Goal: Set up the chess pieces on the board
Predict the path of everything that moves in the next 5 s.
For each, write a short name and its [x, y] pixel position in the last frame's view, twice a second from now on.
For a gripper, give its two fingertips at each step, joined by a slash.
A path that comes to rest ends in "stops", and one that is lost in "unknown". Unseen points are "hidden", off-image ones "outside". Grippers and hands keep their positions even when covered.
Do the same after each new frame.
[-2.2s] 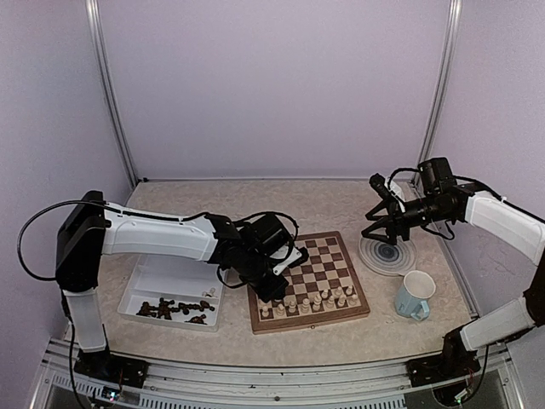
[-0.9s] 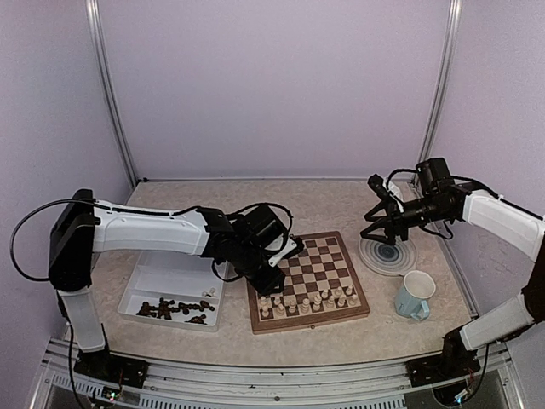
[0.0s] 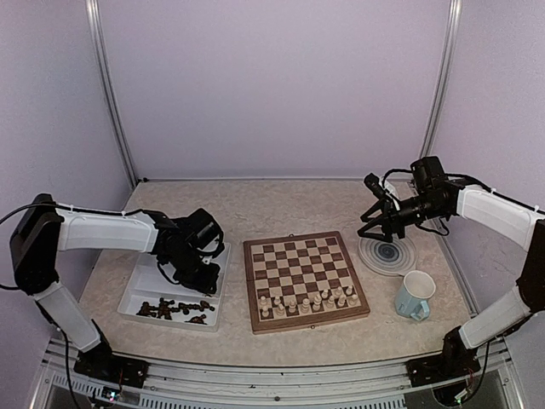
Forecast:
white pawn: hidden hidden [211, 291] [212, 290] [215, 286] [217, 284] [217, 284] hidden hidden hidden [208, 257]
white pawn: [212, 295] hidden [214, 293] [214, 291] [215, 290] [215, 289] [215, 289] hidden hidden hidden [210, 262]
robot's left gripper: [208, 289]/[215, 291] [207, 291]/[214, 294] [210, 288]/[217, 290] [205, 284]/[217, 287] [205, 290]/[213, 291] [200, 287]/[212, 289] [192, 273]/[214, 274] [202, 292]/[217, 296] [205, 292]/[211, 294] [199, 277]/[205, 279] [202, 271]/[208, 272]
robot's right gripper: [360, 233]/[363, 219] [360, 233]/[363, 219] [359, 233]/[362, 220] [359, 234]/[362, 221] [359, 234]/[361, 221] [359, 234]/[361, 221] [359, 234]/[362, 221] [359, 234]/[362, 220] [353, 233]/[355, 220] [279, 244]/[279, 237] [230, 265]/[232, 261]

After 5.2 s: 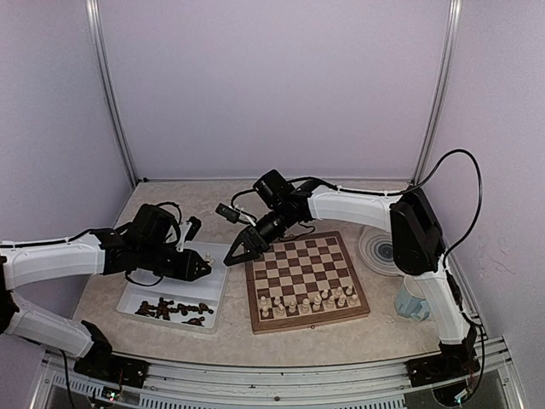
white pawn: [208, 257] [210, 260] [212, 260] [214, 258] [239, 248] [263, 256] [274, 274] [283, 288] [287, 296] stops
white pawn: [210, 262] [212, 264] [214, 265] [215, 263] [230, 270] stops
robot's left gripper: [204, 270]/[209, 270] [207, 273]/[212, 273] [210, 274]/[214, 275] [210, 272]/[215, 273] [206, 278]/[210, 279] [199, 281]/[203, 281] [198, 283]/[202, 283] [198, 284]/[202, 284] [198, 285]/[202, 285] stops
robot's right gripper: [226, 264]/[228, 261] [216, 266]/[219, 263] [217, 268]/[218, 266] [221, 263]/[221, 262] [248, 238]/[249, 237] [273, 250]/[273, 249] [273, 275]/[273, 273] [293, 288]/[292, 286] [292, 295]/[291, 293] [291, 298]/[290, 293] [291, 299]/[288, 292]

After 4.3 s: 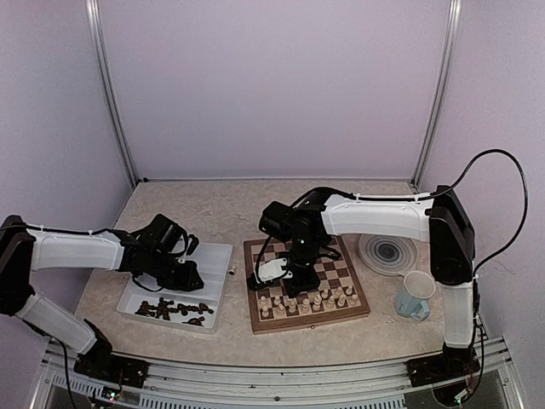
white pawn: hidden hidden hidden [220, 261] [241, 252] [243, 250] [244, 249] [244, 251] [247, 253] [268, 270] [289, 287]
robot's left gripper: [198, 285]/[202, 285] [197, 287]/[201, 287] [198, 286]/[202, 286] [220, 270]/[223, 271] [239, 258]/[242, 262] [240, 254]/[244, 258] [244, 256]/[247, 259] [244, 254]/[247, 257] [228, 244]/[246, 259] [175, 222]/[197, 228] [177, 224]/[199, 229]
robot's right gripper: [291, 296]/[290, 294] [291, 299]/[289, 293] [285, 293]/[283, 285] [263, 247]/[262, 236] [251, 237]/[248, 229] [251, 245]/[247, 241] [246, 249]/[243, 247] [245, 251]/[243, 250] [248, 249]/[247, 247] [289, 265]/[289, 262] [301, 287]/[300, 284]

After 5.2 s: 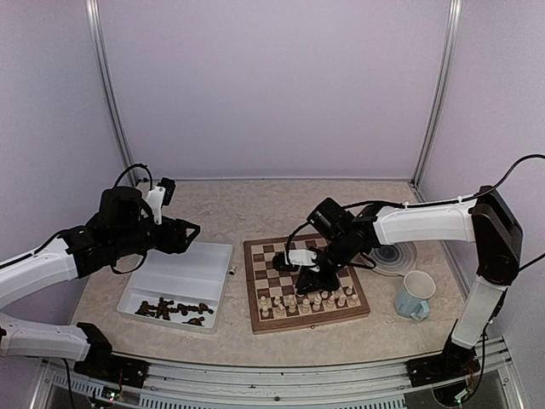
white plastic tray: [175, 286] [175, 286] [175, 286] [175, 286] [175, 286] [175, 286] [174, 286] [171, 284] [165, 283] stops
robot's left gripper: [177, 224]/[199, 229] [178, 224]/[199, 229] [178, 224]/[199, 229] [186, 231]/[202, 234] [228, 257]/[244, 259] [235, 275]/[250, 274] [231, 273]/[248, 272] [228, 268]/[244, 268] [222, 272]/[236, 273] [226, 271]/[232, 272] [230, 262]/[235, 263]
robot's right gripper: [298, 292]/[298, 289] [298, 298]/[298, 294] [298, 299]/[297, 292] [292, 284]/[291, 277] [306, 254]/[307, 246] [320, 251]/[321, 243] [320, 254]/[321, 246] [320, 254]/[321, 246] [318, 257]/[319, 250] [318, 257]/[319, 250] [318, 210]/[320, 203]

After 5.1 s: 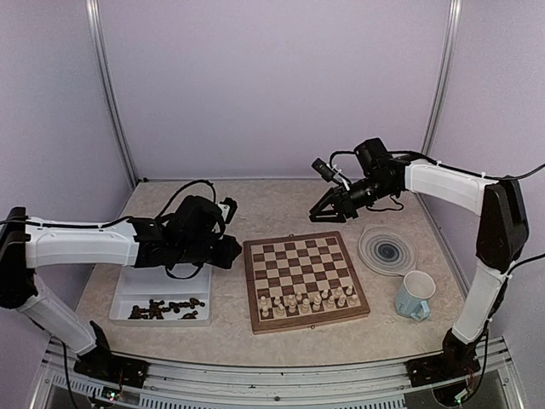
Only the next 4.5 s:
white pawn: hidden [272, 250] [277, 250] [279, 250] [304, 260] [310, 278] [312, 292] [312, 297] stops
robot's left gripper: [235, 249]/[240, 251] [267, 253]/[271, 256] [274, 252]/[279, 255] [266, 247]/[283, 258] [173, 201]/[203, 200] [180, 203]/[205, 205] [186, 210]/[210, 211] [188, 213]/[211, 213] [188, 213]/[210, 213] [183, 208]/[208, 209]
robot's right gripper: [311, 219]/[312, 214] [282, 242]/[280, 239] [279, 250]/[277, 249] [279, 249]/[278, 249] [307, 256]/[308, 254] [312, 276]/[312, 273] [315, 290]/[314, 288] [315, 297]/[314, 292] [314, 297]/[313, 289] [311, 271]/[310, 259]

